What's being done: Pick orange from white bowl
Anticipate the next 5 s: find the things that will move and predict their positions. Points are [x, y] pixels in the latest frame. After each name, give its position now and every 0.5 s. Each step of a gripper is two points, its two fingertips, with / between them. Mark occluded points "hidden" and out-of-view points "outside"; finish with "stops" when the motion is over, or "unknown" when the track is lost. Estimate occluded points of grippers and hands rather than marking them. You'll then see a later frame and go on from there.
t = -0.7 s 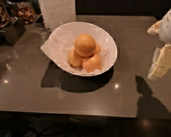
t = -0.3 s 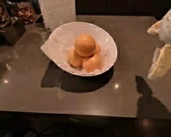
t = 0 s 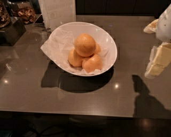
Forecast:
robot gripper: [149, 76]/[145, 31] [138, 73]/[133, 31] [125, 69]/[119, 29] [111, 65]/[105, 27] [97, 60]/[90, 25] [97, 60]/[91, 25] [94, 61]/[88, 28] [89, 61]/[84, 32] [87, 58]/[83, 35] [85, 55]/[82, 37] [85, 55]/[82, 37]

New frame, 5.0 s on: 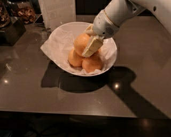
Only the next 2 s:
orange: [84, 45] [76, 36] [68, 26] [68, 28] [71, 31]
robot gripper: [85, 55]/[82, 37] [79, 48]/[73, 26] [72, 41]/[64, 15] [72, 44]/[64, 16] [74, 51]/[65, 17]

